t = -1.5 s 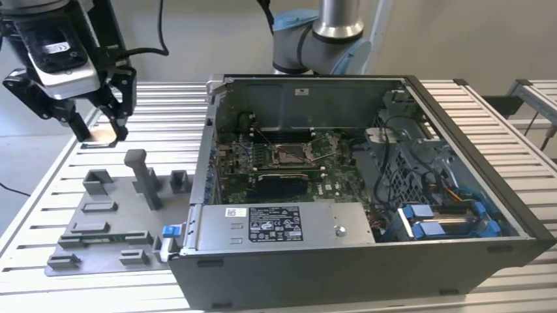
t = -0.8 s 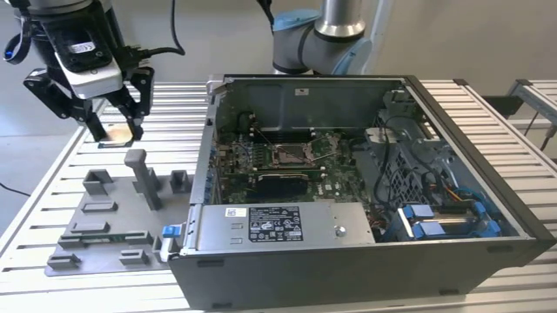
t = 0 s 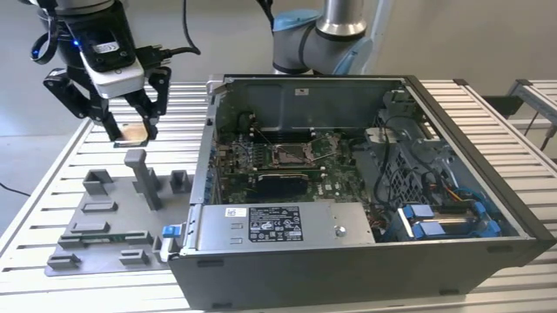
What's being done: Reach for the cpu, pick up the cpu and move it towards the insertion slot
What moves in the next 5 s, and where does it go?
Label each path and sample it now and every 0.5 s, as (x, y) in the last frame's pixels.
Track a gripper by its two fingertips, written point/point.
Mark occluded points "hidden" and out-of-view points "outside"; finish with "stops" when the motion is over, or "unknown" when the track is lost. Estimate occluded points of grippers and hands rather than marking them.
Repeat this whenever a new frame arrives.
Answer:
square CPU chip: (132, 135) (145, 134) (157, 134) (168, 133) (185, 132) (201, 132) (215, 131) (234, 131) (253, 131) (269, 130) (278, 130)
black two-finger gripper: (117, 140)/(151, 138) (128, 140)/(164, 138) (140, 139)/(176, 138) (151, 139)/(186, 137) (168, 138)/(204, 137) (183, 138)/(220, 137) (198, 138)/(234, 137) (217, 138)/(253, 137) (236, 137)/(271, 137) (252, 137)/(287, 136) (261, 137)/(297, 136)

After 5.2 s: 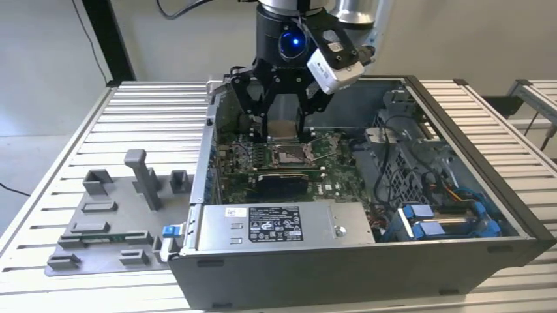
square CPU chip: (282, 130) (293, 129) (304, 129) (307, 129) (308, 127) (307, 124) (306, 120) (305, 116) (304, 112) (303, 108) (302, 105)
black two-finger gripper: (265, 136)/(300, 136) (276, 136)/(311, 135) (288, 136)/(323, 135) (291, 135)/(325, 134) (291, 133)/(325, 132) (291, 130)/(324, 130) (290, 126)/(323, 125) (289, 122)/(321, 121) (288, 118)/(320, 117) (287, 114)/(319, 113) (287, 111)/(318, 110)

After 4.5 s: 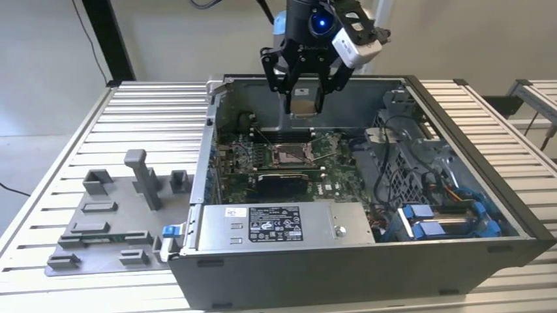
square CPU chip: (303, 108) (302, 105) (302, 102) (301, 100) (300, 97) (300, 94) stops
black two-finger gripper: (287, 114)/(319, 113) (287, 111)/(318, 110) (286, 108)/(317, 107) (286, 105)/(316, 104) (286, 102)/(315, 101) (285, 99)/(314, 99) stops

